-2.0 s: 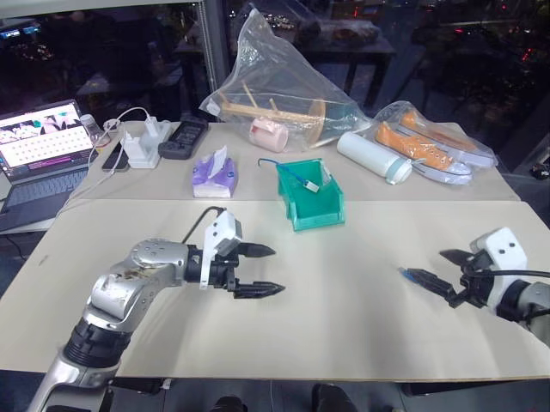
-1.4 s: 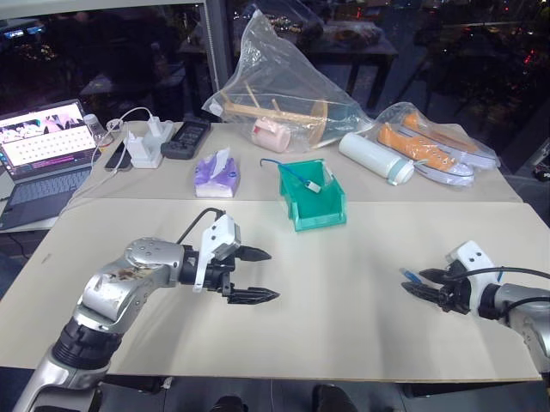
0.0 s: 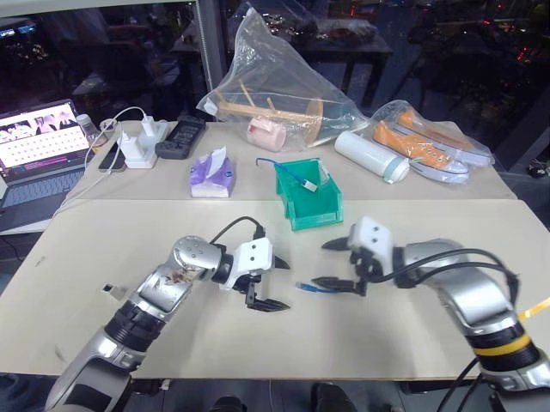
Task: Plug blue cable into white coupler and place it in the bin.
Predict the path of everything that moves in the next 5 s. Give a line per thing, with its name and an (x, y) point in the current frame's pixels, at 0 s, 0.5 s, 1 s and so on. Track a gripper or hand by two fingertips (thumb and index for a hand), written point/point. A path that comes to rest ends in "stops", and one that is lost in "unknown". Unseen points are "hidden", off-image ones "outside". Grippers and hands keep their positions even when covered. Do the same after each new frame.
blue cable: (351, 282) (361, 279) (370, 276) (375, 272) (370, 272) (367, 271) (366, 271) (381, 255) (377, 148) (344, 151) (310, 154)
left gripper: (290, 268)/(290, 307) (303, 277)/(304, 305) (317, 285)/(318, 300) (327, 289)/(329, 294) (326, 289)/(329, 294) (326, 288)/(329, 293) (325, 288)/(327, 293) (310, 251)/(325, 276) (267, 191)/(297, 214) (191, 231)/(224, 248) (115, 272)/(151, 283)
right gripper: (311, 280)/(321, 247) (324, 273)/(334, 253) (333, 273)/(340, 270) (339, 266)/(349, 293) (331, 265)/(342, 287) (330, 271)/(336, 283) (335, 282)/(338, 288) (345, 270)/(346, 276) (346, 192)/(349, 198) (319, 198)/(321, 203) (291, 203)/(293, 208)

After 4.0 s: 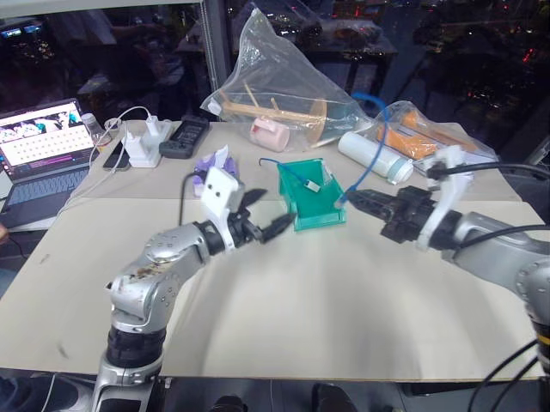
blue cable: (377, 148) (344, 151) (310, 154) (295, 152) (307, 150) (311, 153) (374, 155) (375, 220) (368, 243) (364, 242) (361, 241)
white coupler: (117, 289) (114, 290) (112, 291) (109, 292) (106, 294) (185, 245) (305, 281) (318, 280) (321, 280) stops
left gripper: (267, 191)/(297, 214) (191, 231)/(224, 248) (115, 272)/(151, 283) (83, 296)/(117, 305) (113, 283)/(137, 292) (197, 239)/(204, 247) (315, 280)/(319, 292) (328, 281)/(332, 290) (330, 280)/(335, 291) stops
right gripper: (346, 192)/(349, 198) (319, 198)/(321, 203) (291, 203)/(293, 208) (279, 204)/(281, 209) (286, 201)/(289, 206) (290, 203)/(293, 207) (339, 197)/(339, 204) (341, 249)/(342, 255) (338, 266)/(338, 272) (336, 268)/(337, 274) (335, 270)/(335, 276)

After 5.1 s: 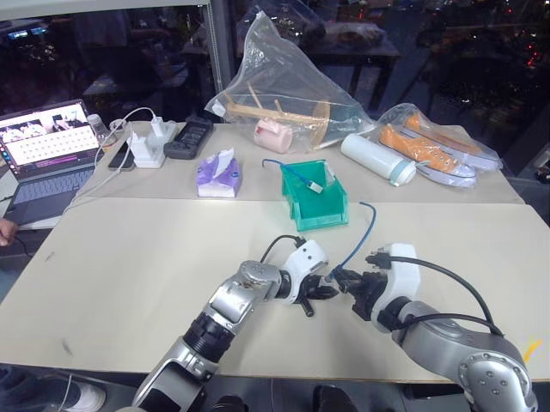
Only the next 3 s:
blue cable: (361, 239) (356, 242) (352, 246) (349, 253) (351, 254) (366, 240) (383, 163)
white coupler: (325, 282) (326, 287) (327, 291) (328, 297) (330, 298) (338, 284) (352, 212)
left gripper: (332, 282)/(339, 292) (333, 286)/(341, 295) (334, 290)/(342, 300) (334, 297)/(342, 307) (335, 296)/(343, 307) (333, 291)/(344, 306) (307, 273)/(326, 297)
right gripper: (335, 270)/(335, 276) (336, 274)/(335, 280) (336, 279)/(335, 285) (335, 287)/(333, 292) (339, 286)/(337, 292) (348, 270)/(348, 277) (363, 194)/(364, 200)
human hand: (15, 225)/(12, 237) (13, 224)/(12, 236) (10, 224)/(11, 236) (12, 227)/(11, 239) (15, 230)/(11, 240) (7, 225)/(6, 234) (4, 223)/(6, 234)

